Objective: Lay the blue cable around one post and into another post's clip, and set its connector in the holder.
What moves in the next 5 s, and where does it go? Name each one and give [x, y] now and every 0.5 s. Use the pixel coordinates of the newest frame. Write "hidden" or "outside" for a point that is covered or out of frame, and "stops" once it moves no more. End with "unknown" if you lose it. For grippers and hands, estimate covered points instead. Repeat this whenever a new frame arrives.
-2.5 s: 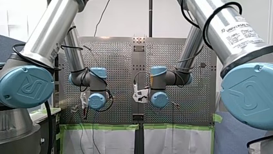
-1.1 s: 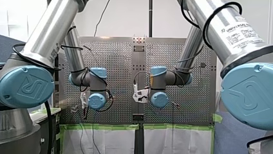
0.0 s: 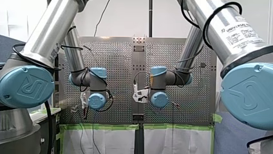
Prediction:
blue cable: [97, 111] [97, 111] [97, 111] [97, 111] [97, 111] [97, 111] [95, 114] [92, 116] [92, 115] [92, 111] [89, 106]
robot's left gripper: [107, 94] [107, 94] [107, 94] [107, 94] [107, 94] [107, 94] [106, 95] [104, 99] [104, 97] [103, 91] [99, 82]
robot's right gripper: [148, 91] [148, 91] [148, 91] [148, 91] [148, 91] [148, 92] [147, 92] [146, 105] [144, 101] [141, 87] [140, 69]

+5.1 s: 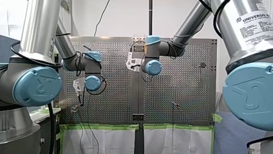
blue cable: [89, 105] [84, 101] [83, 96] [80, 91] [75, 86] [74, 83] [74, 80] [70, 80] stops
robot's left gripper: [98, 81] [92, 72] [91, 59] [83, 55] [80, 47] [78, 39] [75, 34] [72, 39] [74, 45] [74, 48] [75, 52]
robot's right gripper: [139, 65] [136, 56] [133, 50] [130, 42] [125, 37] [121, 35] [119, 35] [116, 39] [116, 39] [117, 41] [118, 43]

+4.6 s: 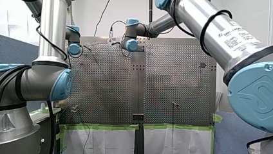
blue cable: [71, 80] [72, 80] [73, 80] [75, 79] [76, 79] [77, 79] [80, 77] [82, 76] [83, 73] [85, 69] [88, 67]
robot's left gripper: [74, 49] [75, 52] [76, 53] [79, 53] [83, 52] [82, 55] [81, 57] [82, 57] stops
robot's right gripper: [117, 42] [118, 43] [119, 44] [124, 46] [126, 48] [127, 50] [131, 55] [136, 61] [148, 67] [163, 73] [178, 84]

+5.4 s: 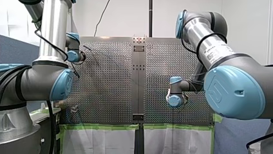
blue cable: [92, 65] [94, 64] [96, 63] [96, 63] [97, 63] [99, 64] [103, 65] [105, 70] [106, 75] [107, 79] [107, 82]
robot's right gripper: [185, 99] [193, 110] [194, 114] [192, 113] [194, 106] [199, 112] [207, 119] [211, 129] [214, 142] [212, 153] [207, 143]

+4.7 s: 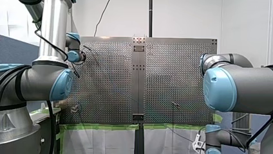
blue cable: [107, 81] [107, 83] [107, 84] [106, 86] [106, 86] [106, 86] [106, 87] stops
robot's left gripper: [83, 57] [84, 59] [83, 64] [85, 64] [85, 66] [84, 66] [84, 64] [82, 63] [83, 55] [79, 37] [80, 27]
robot's right gripper: [209, 149] [207, 140] [205, 139] [204, 139] [203, 139] [203, 139] [202, 139] [202, 139] [200, 139] stops

